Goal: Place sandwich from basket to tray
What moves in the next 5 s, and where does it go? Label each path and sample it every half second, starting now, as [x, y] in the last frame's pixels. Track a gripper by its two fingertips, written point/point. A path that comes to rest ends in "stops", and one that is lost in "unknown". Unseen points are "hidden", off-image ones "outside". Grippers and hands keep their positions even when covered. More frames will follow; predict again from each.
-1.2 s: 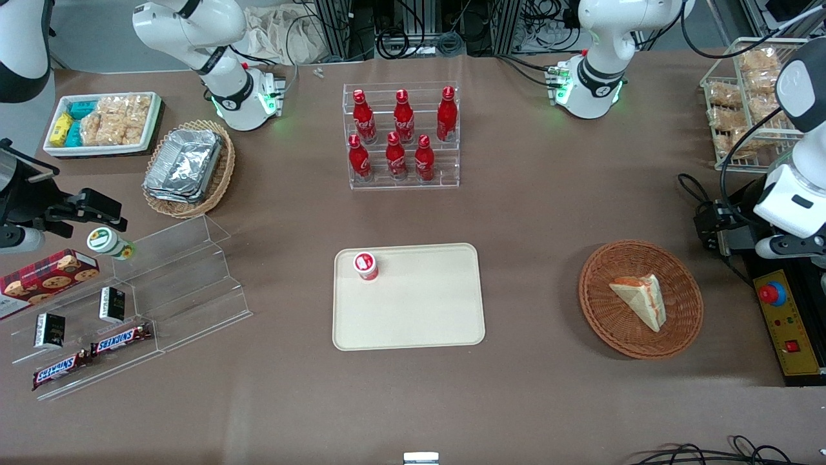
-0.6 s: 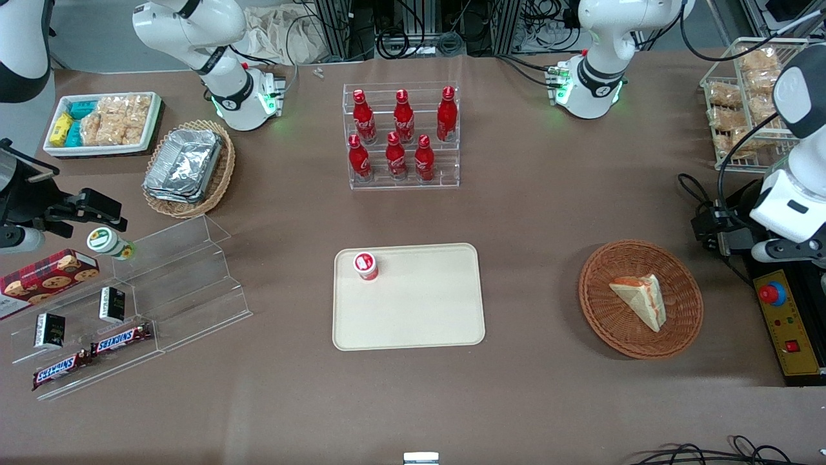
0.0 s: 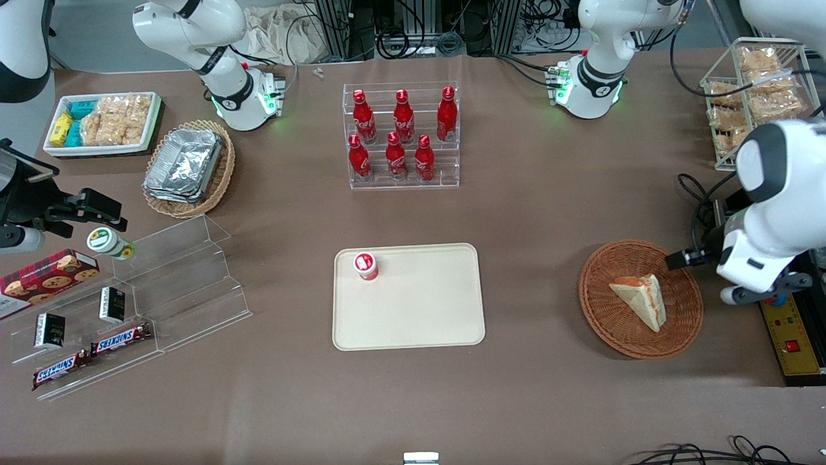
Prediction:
triangular sandwich: [641, 298] [641, 298] [641, 298] [641, 298] [641, 298] [646, 291] [652, 280] [638, 265] [584, 256] [522, 263] [473, 276]
gripper: [671, 269]/[712, 257] [648, 291]/[682, 274] [646, 301]/[673, 278] [639, 306]/[664, 283] [635, 304]/[656, 284] [641, 297]/[647, 291] [651, 286]/[656, 281] [643, 256]/[650, 252] [587, 241]/[595, 239] [508, 253]/[519, 252] [462, 266]/[471, 264]

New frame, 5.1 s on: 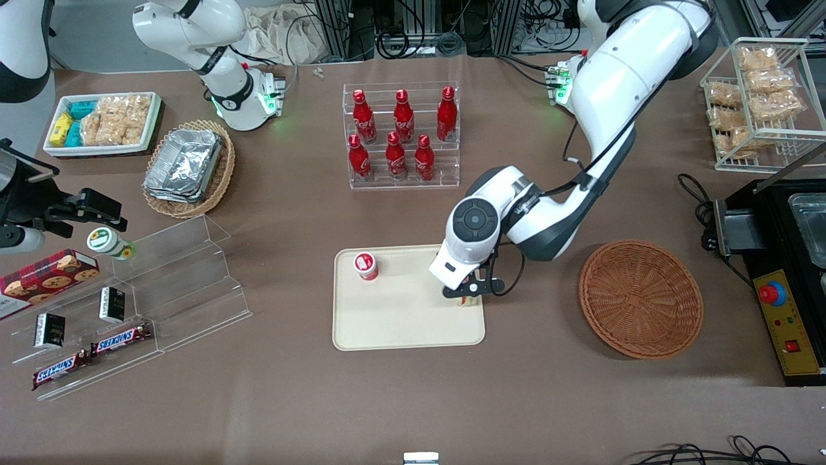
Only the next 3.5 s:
gripper: [461, 267]/[470, 266] [455, 271]/[474, 268] [466, 274]/[501, 268] [531, 265]/[572, 262] [623, 244]/[672, 246] [672, 232]/[724, 228] [693, 237]/[745, 231] [695, 244]/[746, 238]

